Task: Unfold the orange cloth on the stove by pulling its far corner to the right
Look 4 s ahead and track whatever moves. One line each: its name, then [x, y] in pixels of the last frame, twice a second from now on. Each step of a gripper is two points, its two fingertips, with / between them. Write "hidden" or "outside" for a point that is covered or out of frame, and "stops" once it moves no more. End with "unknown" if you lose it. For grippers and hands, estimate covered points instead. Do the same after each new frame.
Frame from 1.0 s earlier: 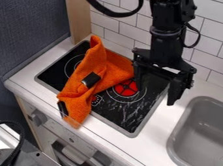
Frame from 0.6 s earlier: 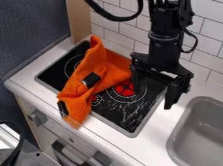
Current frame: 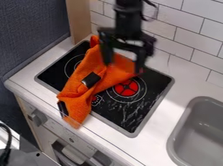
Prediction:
orange cloth: [93, 78] [93, 78] [94, 79] [95, 80] [98, 83] [103, 89] [107, 90] [109, 91] [111, 92]
black robot gripper: [107, 65]/[137, 74] [85, 55]/[112, 60] [80, 60]/[100, 63] [85, 66]/[95, 68] [103, 74]/[109, 76] [136, 94]/[143, 96] [138, 101]/[147, 104] [127, 86]/[144, 90] [115, 71]/[140, 76]

